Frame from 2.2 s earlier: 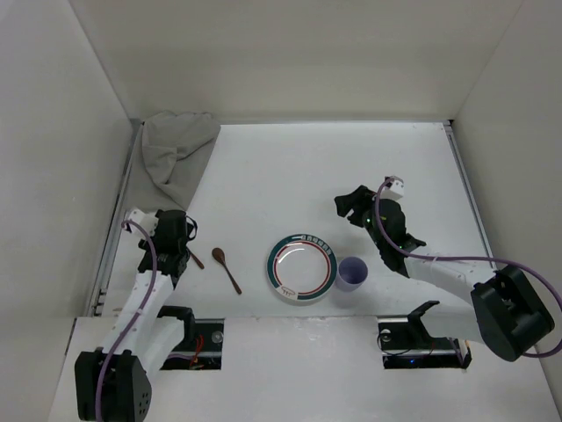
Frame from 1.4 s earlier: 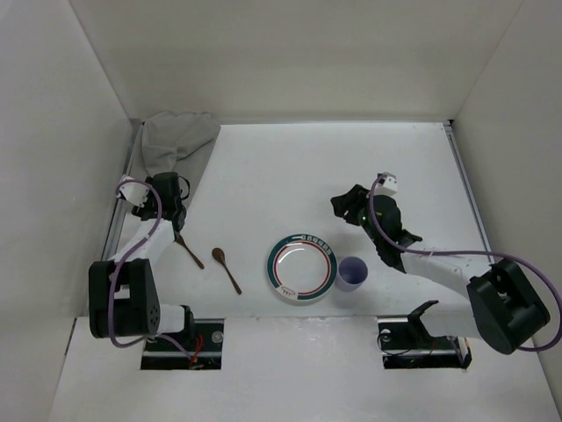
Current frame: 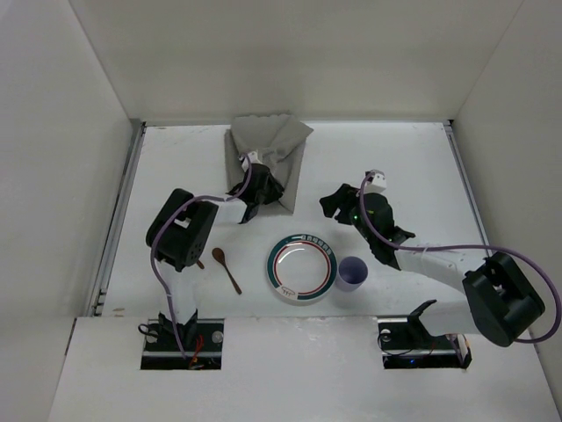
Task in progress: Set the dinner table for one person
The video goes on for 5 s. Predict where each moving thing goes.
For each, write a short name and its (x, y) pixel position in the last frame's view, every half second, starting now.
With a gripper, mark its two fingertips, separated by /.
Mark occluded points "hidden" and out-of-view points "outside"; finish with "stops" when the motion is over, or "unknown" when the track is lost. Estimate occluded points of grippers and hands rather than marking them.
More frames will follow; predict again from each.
grey cloth placemat: (266, 161) (281, 164) (279, 166) (278, 167) (290, 165) (305, 162) (310, 178) (308, 182) (307, 183) (301, 184) (295, 185)
robot's left gripper: (279, 190)/(282, 189) (269, 199)/(280, 195) (232, 204)/(243, 196) (228, 206)/(237, 196) (232, 200)/(235, 197) (240, 203)/(242, 200) (238, 213)/(240, 211) (223, 214)/(230, 207) (238, 204)/(249, 197) (231, 219)/(241, 211) (227, 218)/(238, 211)
robot's right gripper: (322, 199)/(337, 202) (313, 193)/(332, 197) (276, 164)/(296, 167) (266, 158)/(284, 160) (269, 159)/(270, 159) (364, 142)/(364, 142) (378, 210)/(378, 211) (379, 199)/(391, 211) (370, 212)/(372, 214) (350, 216)/(353, 219) (347, 221)/(350, 224)

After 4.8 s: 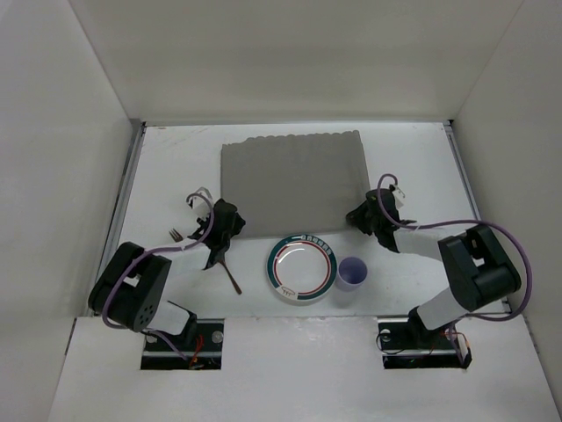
purple cup: (351, 273) (351, 273) (351, 273) (351, 273) (351, 273) (351, 271) (346, 241) (336, 146) (343, 138) (343, 147) (342, 146)
robot's left gripper: (227, 223)/(237, 215) (228, 214)/(239, 207) (241, 216)/(253, 210) (237, 227)/(249, 219) (244, 221)/(257, 215) (245, 216)/(257, 211) (243, 213)/(255, 207) (240, 219)/(252, 213) (236, 217)/(248, 211) stops
robot's right gripper: (349, 215)/(352, 218) (351, 227)/(355, 230) (354, 212)/(369, 221) (360, 228)/(375, 237) (367, 247)/(380, 249) (359, 268)/(367, 268) (362, 245)/(362, 245) (351, 136)/(351, 136) (359, 135)/(359, 136) (356, 141)/(362, 142) (355, 134)/(368, 137)

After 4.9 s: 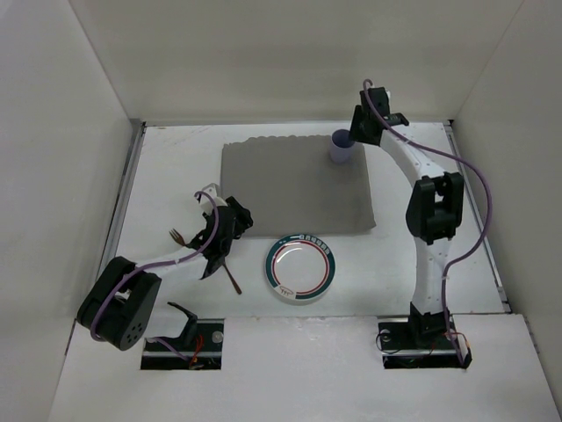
white plate with green rim: (300, 267) (300, 267) (300, 267) (298, 267) (292, 241) (286, 183) (292, 185) (292, 186) (292, 186) (292, 186) (298, 192)
robot's left gripper: (235, 217)/(247, 211) (236, 219)/(249, 213) (237, 219)/(249, 213) (237, 219)/(250, 213) (229, 214)/(241, 208) (223, 216)/(235, 208) (234, 227)/(245, 219) (227, 236)/(237, 225) (226, 240)/(236, 229) (230, 235)/(235, 229) (235, 239)/(237, 237)
robot's right gripper: (355, 137)/(366, 140) (358, 139)/(376, 146) (331, 253)/(351, 255) (328, 263)/(330, 264) (323, 248)/(323, 249) (313, 184)/(314, 184) (314, 185)/(322, 193) (351, 201)/(362, 210) (372, 224)/(381, 232) (373, 225)/(374, 226) (380, 230)/(380, 230)

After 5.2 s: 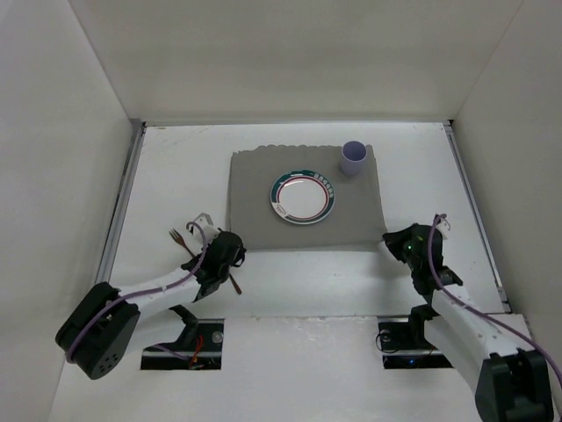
wooden spoon: (227, 270) (227, 270) (227, 270) (227, 270) (227, 270) (224, 267) (251, 244) (320, 206) (355, 203) (354, 208) (354, 208)
robot's left gripper: (238, 243)/(240, 241) (240, 251)/(244, 249) (229, 235)/(238, 230) (216, 256)/(221, 253) (224, 270)/(230, 267) (225, 270)/(228, 269) (234, 242)/(237, 240) (328, 196)/(331, 195) (354, 203)/(357, 202) (350, 208)/(360, 206) (277, 195)/(288, 192)
robot's right gripper: (386, 235)/(386, 235) (389, 239)/(395, 246) (378, 233)/(386, 238) (359, 212)/(363, 214) (345, 207)/(350, 208) (343, 207)/(348, 209) (343, 208)/(349, 210) (386, 198)/(395, 205) (391, 201)/(400, 208) (389, 202)/(398, 209) (376, 210)/(377, 211)

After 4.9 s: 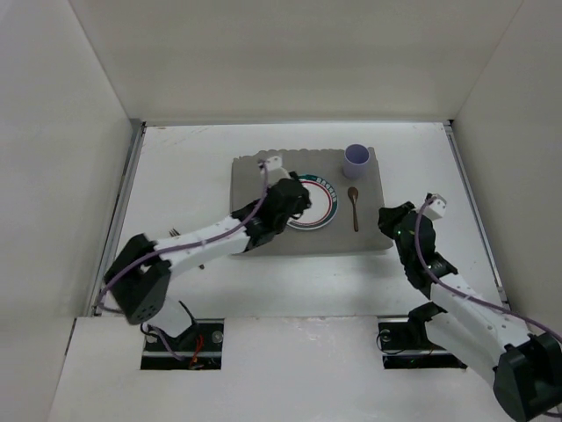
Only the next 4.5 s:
wooden fork: (187, 249) hidden hidden hidden hidden hidden (258, 212) stops
robot's left gripper: (297, 195)/(307, 192) (192, 242)/(200, 236) (185, 255)/(191, 251) (187, 247)/(190, 245) (248, 202)/(252, 201) (257, 213)/(261, 213) (255, 217)/(264, 217) (247, 198)/(259, 196) (186, 230)/(198, 219) (190, 233)/(202, 222)
robot's right gripper: (381, 209)/(382, 209) (351, 215)/(353, 215) (343, 215)/(347, 216) (342, 214)/(346, 215) (343, 212)/(349, 213) (343, 213)/(349, 214) (343, 213)/(350, 215) (350, 210)/(350, 210) (387, 197)/(397, 204) (409, 201)/(418, 211)

